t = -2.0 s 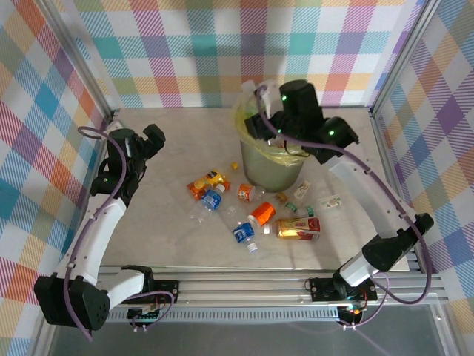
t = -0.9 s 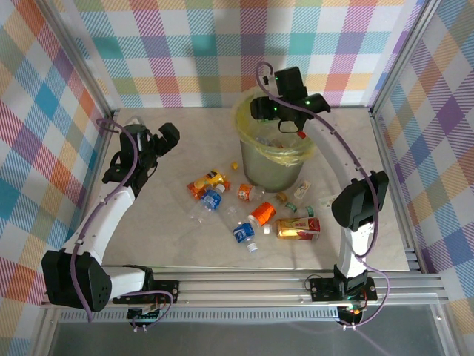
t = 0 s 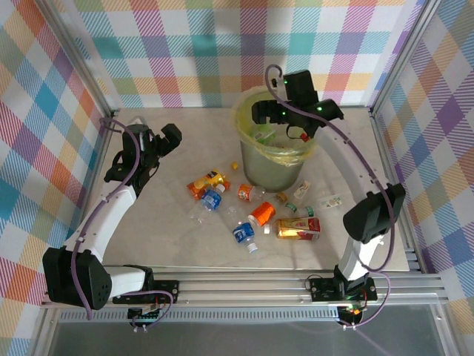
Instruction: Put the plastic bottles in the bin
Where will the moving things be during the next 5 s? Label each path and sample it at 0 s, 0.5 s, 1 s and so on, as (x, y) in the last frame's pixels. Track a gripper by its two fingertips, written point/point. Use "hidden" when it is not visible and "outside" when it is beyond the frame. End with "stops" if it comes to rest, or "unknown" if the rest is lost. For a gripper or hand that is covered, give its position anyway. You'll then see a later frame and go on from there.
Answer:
bin with yellow liner: (274, 139) (281, 140) (285, 142) (279, 146) (274, 150) stops
clear bottle with lime label: (267, 132) (270, 136) (270, 140) (265, 145) (262, 149) stops
clear bottle with green band: (321, 206) (321, 206) (322, 206) (323, 206) (325, 206) (325, 205) (325, 205) (325, 205) (325, 205) (326, 205) (336, 196)
robot's left gripper: (153, 146)/(174, 131) (152, 143)/(173, 128) (152, 141)/(173, 126) (162, 142)/(183, 129) (164, 140)/(185, 127) (161, 141)/(183, 128) (156, 140)/(179, 127) stops
robot's right gripper: (257, 112)/(282, 110) (293, 136)/(322, 143) (325, 172)/(349, 190) (312, 156)/(331, 172) (306, 144)/(326, 160) (315, 109)/(339, 126) (338, 170)/(362, 191) (324, 195)/(344, 215) (322, 192)/(339, 211) (323, 198)/(337, 213) (329, 196)/(340, 208)

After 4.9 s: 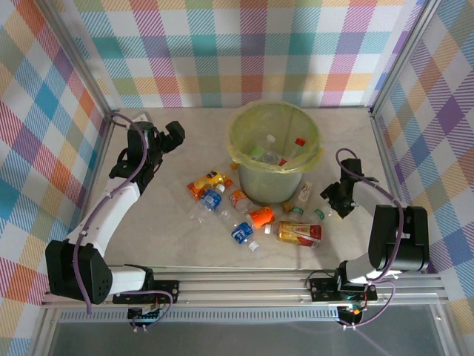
clear bottle with green band: (330, 203) (360, 168) (326, 140) (291, 112) (267, 113) (259, 126) (253, 147) (251, 151) stops
robot's left gripper: (153, 140)/(176, 127) (152, 141)/(175, 128) (152, 141)/(175, 128) (153, 142)/(177, 130) (154, 140)/(177, 129) (153, 140)/(177, 130) (152, 141)/(175, 130) (160, 146)/(184, 138) (187, 168)/(211, 169) (194, 173)/(218, 177) (192, 171)/(216, 175)
robot's right gripper: (326, 198)/(337, 210) (351, 157)/(364, 167) (335, 121)/(351, 126) (286, 94)/(303, 92) (258, 101)/(272, 100) (252, 118)/(268, 118) (254, 115)/(276, 115) (268, 118)/(296, 120) (307, 141)/(337, 150) (313, 148)/(343, 158) (313, 148)/(343, 158)

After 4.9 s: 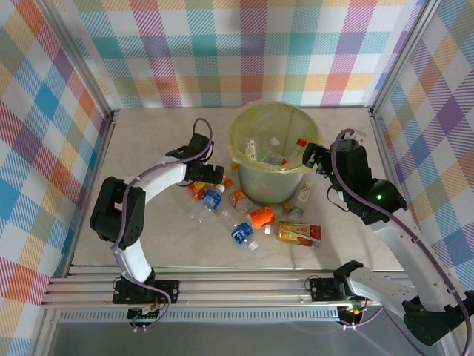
yellow-capped juice bottle: (212, 180) (208, 177) (207, 174) (207, 171) (204, 170) (201, 168) (193, 153) (197, 126) (217, 102) (259, 99) (280, 118)
robot's left gripper: (192, 172)/(217, 176) (186, 170)/(211, 171) (179, 168)/(203, 165) (187, 167)/(211, 164) (192, 170)/(216, 169) (193, 169)/(209, 166) (187, 160)/(200, 158) (178, 115)/(193, 113) (213, 92)/(229, 95) (262, 91)/(275, 101) (280, 103)/(291, 118)

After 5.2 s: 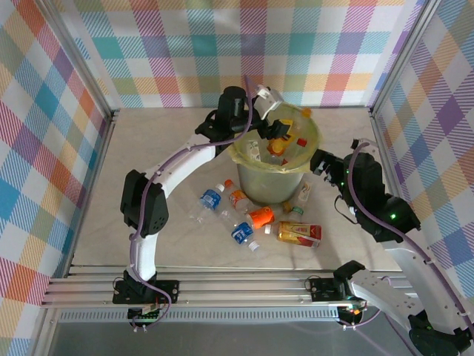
yellow-capped juice bottle: (287, 133) (290, 145) stops
clear bottle with green band: (301, 200) (301, 200) (301, 200) (301, 200) (301, 200) (302, 200) (302, 200) (306, 202) (311, 205) (331, 187) (351, 159)
robot's left gripper: (281, 105)/(292, 122) (281, 111)/(292, 130) (256, 91)/(276, 112) (208, 106)/(239, 116) (179, 129)/(209, 125) (160, 145)/(186, 131) stops
robot's right gripper: (320, 153)/(350, 164) (321, 156)/(351, 167) (331, 171)/(359, 186) (319, 189)/(339, 208) (309, 188)/(328, 205) (301, 192)/(320, 207) (299, 191)/(319, 206) (307, 193)/(326, 206) (308, 195)/(321, 205) (322, 179)/(334, 188) (345, 146)/(359, 153)

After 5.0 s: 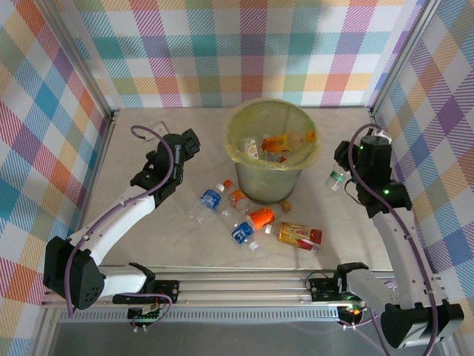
clear bottle with green band: (351, 159) (323, 119) (279, 110) (274, 126) (266, 139) (263, 145) stops
blue-label water bottle: (207, 203) (207, 203) (207, 203) (207, 203) (207, 203) (207, 203) (207, 203) (207, 203) (204, 197) (200, 186) (196, 175)
robot's left gripper: (160, 147)/(185, 133) (165, 149)/(191, 137) (171, 149)/(197, 138) (170, 148)/(195, 137) (169, 148)/(195, 138) (180, 170)/(206, 166) (186, 192)/(212, 191) (191, 202)/(216, 202) (186, 203)/(210, 202) (186, 203)/(204, 200) (184, 178)/(200, 173)
robot's right gripper: (345, 147)/(359, 154) (318, 103)/(332, 106) (268, 98)/(282, 97) (258, 117)/(275, 115) (261, 124)/(281, 121) (267, 120)/(296, 118) (287, 132)/(317, 133) (297, 130)/(329, 133) (295, 131)/(326, 134) (295, 134)/(325, 137) (296, 136)/(326, 141)

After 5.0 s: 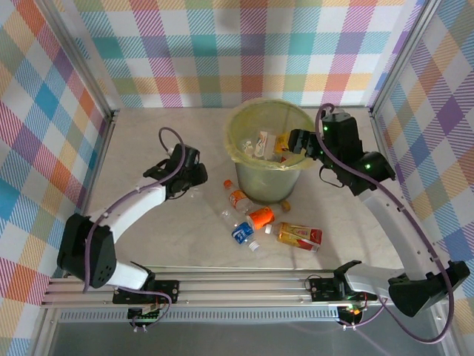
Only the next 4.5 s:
blue-label water bottle: (196, 175) (193, 128) (231, 102) (251, 110) (263, 123) stops
robot's left gripper: (184, 177)/(199, 173) (183, 131)/(199, 127) (226, 91)/(242, 99) (256, 89)/(268, 106) (263, 96)/(273, 117) (257, 95)/(270, 116) (212, 92)/(239, 107) (187, 176)/(213, 170) (203, 217)/(227, 211) (214, 216)/(237, 209)
robot's right gripper: (296, 136)/(326, 141) (299, 137)/(328, 144) (299, 138)/(328, 146) (302, 138)/(331, 146) (305, 137)/(334, 146) (306, 145)/(335, 154) (301, 180)/(330, 186) (301, 189)/(329, 196) (302, 194)/(331, 199) (305, 194)/(333, 200)

